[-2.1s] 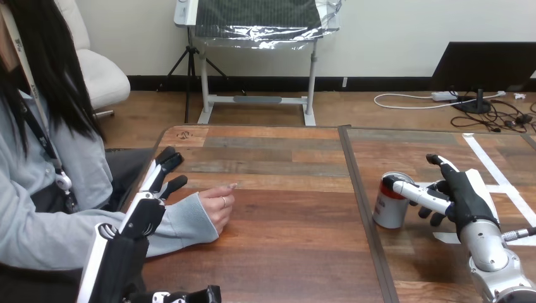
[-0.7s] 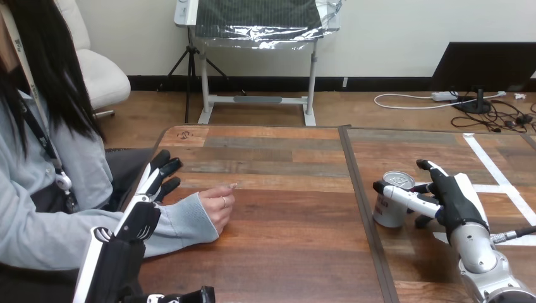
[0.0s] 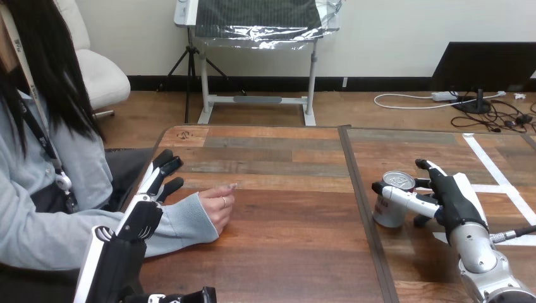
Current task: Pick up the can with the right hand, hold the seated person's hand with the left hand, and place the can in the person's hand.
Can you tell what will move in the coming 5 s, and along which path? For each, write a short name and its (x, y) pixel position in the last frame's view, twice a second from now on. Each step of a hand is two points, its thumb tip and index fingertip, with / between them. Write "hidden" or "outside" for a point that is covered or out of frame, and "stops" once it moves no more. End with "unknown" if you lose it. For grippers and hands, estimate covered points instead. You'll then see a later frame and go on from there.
left robot hand: (212, 294)/(168, 152) (215, 293)/(175, 151) (218, 296)/(177, 152) (219, 296)/(179, 152) (223, 296)/(182, 153) (224, 297)/(184, 153) (226, 297)/(183, 152) (226, 294)/(182, 152) (226, 290)/(180, 152) (226, 283)/(178, 152) (229, 267)/(173, 150)
right robot hand: (374, 187)/(417, 162) (373, 187)/(416, 162) (371, 190)/(413, 161) (364, 196)/(402, 164) (364, 199)/(398, 166) (369, 197)/(398, 169) (371, 194)/(399, 170) (371, 192)/(398, 169) (371, 190)/(396, 169) (370, 187)/(394, 167) (367, 182)/(392, 163)

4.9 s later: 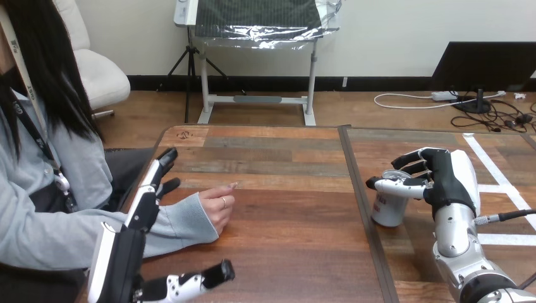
left robot hand: (229, 269)/(174, 151) (226, 259)/(166, 143) (223, 250)/(158, 135) (221, 242)/(152, 129) (222, 242)/(154, 129) (224, 243)/(157, 129) (224, 244)/(157, 128) (219, 243)/(151, 126) (215, 243)/(146, 125) stops
right robot hand: (368, 182)/(393, 164) (366, 181)/(390, 160) (364, 179)/(388, 157) (362, 177)/(386, 153) (362, 176)/(386, 150) (362, 176)/(387, 148) (361, 176)/(389, 145) (360, 179)/(392, 145) (358, 188)/(393, 153) (356, 194)/(392, 159) (355, 200)/(389, 165)

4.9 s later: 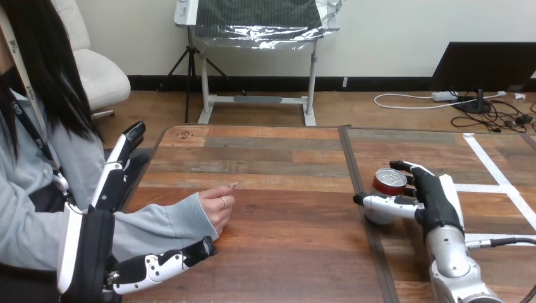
red and silver can: (385, 197) (385, 197) (383, 199) (383, 201) (383, 200) (382, 200) (379, 200) (374, 201) (370, 201) (367, 201) (364, 202)
left robot hand: (213, 245)/(142, 125) (213, 249)/(142, 126) (210, 250)/(142, 127) (207, 250)/(137, 126) (209, 253)/(139, 126) (211, 253)/(142, 128) (213, 249)/(146, 130) (215, 242)/(151, 132) (215, 236)/(152, 130) (212, 234)/(151, 127) (211, 234)/(150, 126)
right robot hand: (355, 198)/(390, 164) (358, 199)/(388, 168) (360, 199)/(390, 172) (359, 198)/(394, 175) (360, 197)/(393, 174) (360, 195)/(387, 173) (357, 193)/(382, 170) (353, 190)/(376, 166) (350, 189)/(372, 164) (346, 190)/(368, 164) (342, 189)/(363, 162)

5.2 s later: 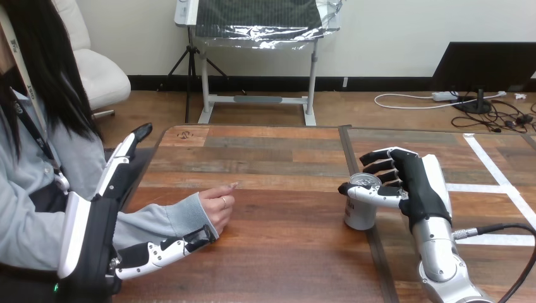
red and silver can: (363, 202) (363, 202) (363, 202) (363, 202) (363, 202) (363, 203) (361, 204) (358, 208) (357, 212) stops
left robot hand: (211, 234)/(150, 126) (209, 233)/(147, 124) (206, 232)/(143, 123) (205, 232)/(142, 121) (202, 231)/(138, 119) (197, 229)/(134, 117) (198, 232)/(136, 119) (200, 235)/(140, 123) (203, 238)/(145, 125) stops
right robot hand: (340, 188)/(361, 160) (333, 195)/(361, 156) (327, 203)/(363, 161) (327, 209)/(363, 166) (326, 210)/(364, 169) (327, 210)/(367, 170) (329, 212)/(368, 172) (334, 209)/(365, 177) (337, 207)/(367, 184) stops

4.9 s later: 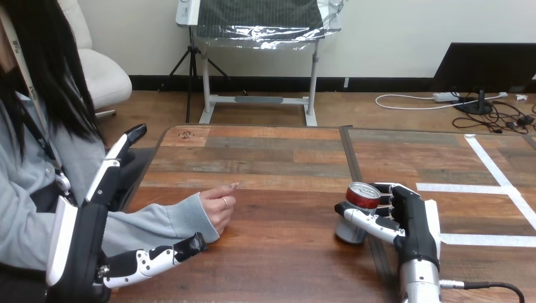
red and silver can: (358, 213) (357, 213) (354, 214) (352, 215) (352, 214) (356, 212) (360, 209) (358, 205) (355, 202) (354, 199) (357, 198)
left robot hand: (204, 242)/(145, 127) (202, 241)/(141, 126) (206, 245)/(150, 134) (205, 249)/(154, 145) (195, 243)/(154, 145) (197, 230)/(165, 136) (198, 220)/(176, 130) (200, 226)/(187, 138) (197, 234)/(194, 151) (193, 240)/(196, 163) (189, 242)/(195, 172)
right robot hand: (336, 208)/(369, 186) (335, 208)/(368, 186) (331, 211)/(363, 186) (329, 214)/(359, 186) (328, 215)/(357, 184) (332, 214)/(359, 182) (335, 213)/(361, 179) (333, 208)/(358, 175) (331, 206)/(356, 172) stops
human hand: (239, 184)/(234, 198) (239, 184)/(234, 198) (239, 187)/(235, 201) (242, 191)/(236, 204) (247, 195)/(239, 207) (249, 197)/(240, 208) (251, 200)/(241, 210) (255, 202)/(242, 211) (258, 203)/(244, 212) (260, 205)/(246, 213) (261, 207)/(248, 214)

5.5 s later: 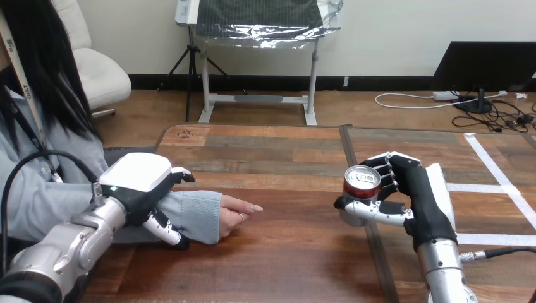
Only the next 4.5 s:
red and silver can: (359, 196) (357, 195) (354, 193) (353, 193) (351, 193) (350, 193) (348, 192) (342, 190) (337, 190) (331, 193)
left robot hand: (186, 245)/(193, 180) (183, 243)/(192, 184) (179, 240)/(190, 188) (176, 239)/(186, 189) (178, 239)/(185, 190) (179, 239)/(186, 190) (183, 241)/(189, 191) (184, 245)/(190, 192) (185, 249)/(190, 195) (186, 254)/(193, 198)
right robot hand: (336, 203)/(358, 166) (333, 202)/(355, 164) (331, 201)/(352, 163) (330, 201)/(351, 163) (327, 201)/(348, 162) (327, 201)/(347, 162) (325, 202)/(344, 162) (321, 200)/(340, 160) (316, 200)/(333, 160) (309, 203)/(327, 162)
human hand: (262, 209)/(250, 215) (263, 210)/(250, 216) (265, 210)/(250, 217) (265, 210)/(250, 217) (265, 210)/(251, 217) (265, 210)/(251, 217) (265, 210)/(252, 218) (264, 208)/(256, 220) (261, 208)/(264, 225) (262, 202)/(283, 238)

